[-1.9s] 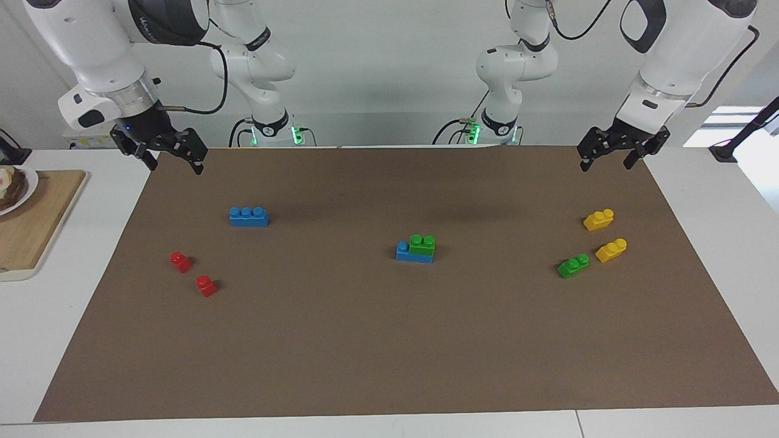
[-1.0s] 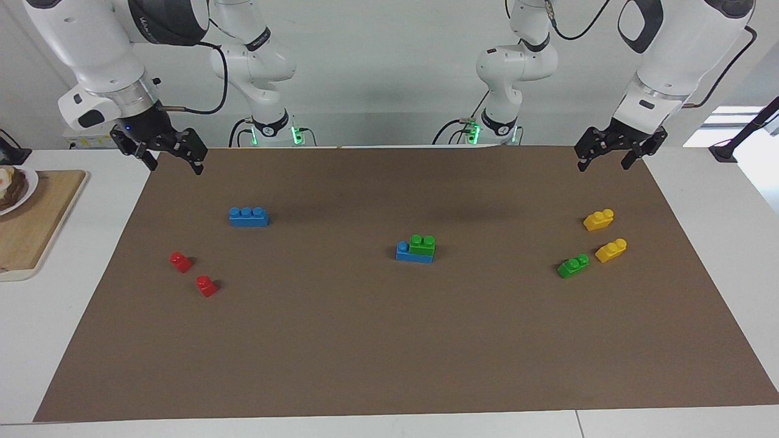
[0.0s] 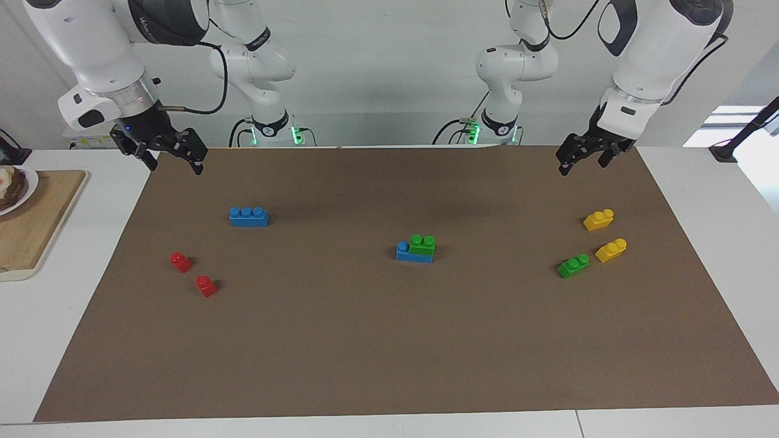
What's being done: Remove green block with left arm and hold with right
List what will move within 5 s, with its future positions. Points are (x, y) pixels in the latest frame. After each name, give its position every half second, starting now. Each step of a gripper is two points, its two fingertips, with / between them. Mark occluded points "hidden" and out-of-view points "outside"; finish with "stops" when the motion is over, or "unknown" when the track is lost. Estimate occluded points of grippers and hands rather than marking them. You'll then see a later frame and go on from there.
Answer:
robot's left gripper: (565, 172)/(601, 164) (537, 174)/(566, 157) (527, 181)/(546, 159) (521, 191)/(528, 165) (482, 212)/(482, 183) (461, 232)/(461, 203) (443, 238)/(445, 209) (438, 241)/(441, 212) (430, 250)/(433, 221) (429, 256)/(431, 227) (426, 258)/(428, 230)
robot's right gripper: (156, 167)/(199, 171) (158, 168)/(201, 171) (164, 173)/(204, 179) (228, 170)/(248, 192) (279, 183)/(281, 213) (321, 207)/(319, 238) (355, 217)/(354, 248) (383, 220)/(381, 249) (397, 224)/(396, 253) (400, 227)/(400, 256) (402, 234)/(401, 262)

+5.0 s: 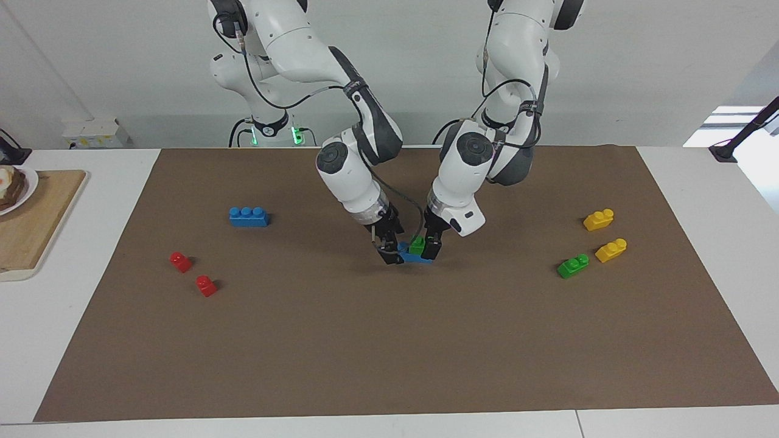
green block: (422, 246) (422, 246) (422, 246) (421, 246) (421, 247) (420, 248) (421, 247) (424, 245) (456, 222) (508, 203) (549, 204)
long blue block: (415, 253) (415, 253) (415, 253) (415, 254) (414, 255) (414, 257) (414, 257) (414, 258) (410, 258) (372, 257) (308, 251)
robot's left gripper: (426, 258)/(428, 230) (426, 259)/(428, 231) (426, 260)/(428, 232) (426, 259)/(428, 233) (426, 259)/(428, 234) (425, 259)/(426, 239) (426, 257)/(426, 247) (430, 254)/(430, 243) (464, 230)/(465, 219) (513, 216)/(518, 207) (552, 213)/(560, 207)
robot's right gripper: (401, 234)/(401, 262) (407, 234)/(408, 261) (405, 236)/(405, 263) (403, 243)/(403, 264) (400, 253)/(400, 263) (400, 253)/(400, 263) (401, 253)/(400, 263) (401, 254)/(401, 264) (400, 256)/(399, 266) (356, 254)/(356, 266) (294, 250)/(294, 262)

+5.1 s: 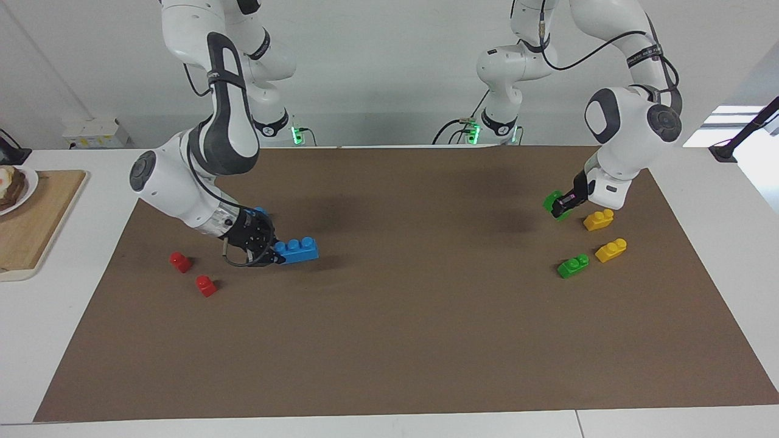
green block: (556, 204) (563, 217) (550, 223) stops
long blue block: (297, 251) (270, 245) (263, 246) (258, 250) stops
robot's left gripper: (556, 214)/(564, 210) (561, 224)/(571, 222) (546, 229)/(557, 227) (540, 229)/(557, 226) (546, 223)/(575, 219) (572, 201)/(605, 197) (584, 179)/(621, 175) (580, 163)/(618, 159) stops
robot's right gripper: (285, 250)/(284, 261) (258, 243)/(257, 254) (252, 244)/(250, 254) (245, 248)/(243, 258) (247, 250)/(245, 260) (252, 251)/(250, 261) (250, 246)/(247, 265) (244, 232)/(241, 261) (221, 220)/(224, 247) (196, 196)/(225, 211) (177, 181)/(219, 184)

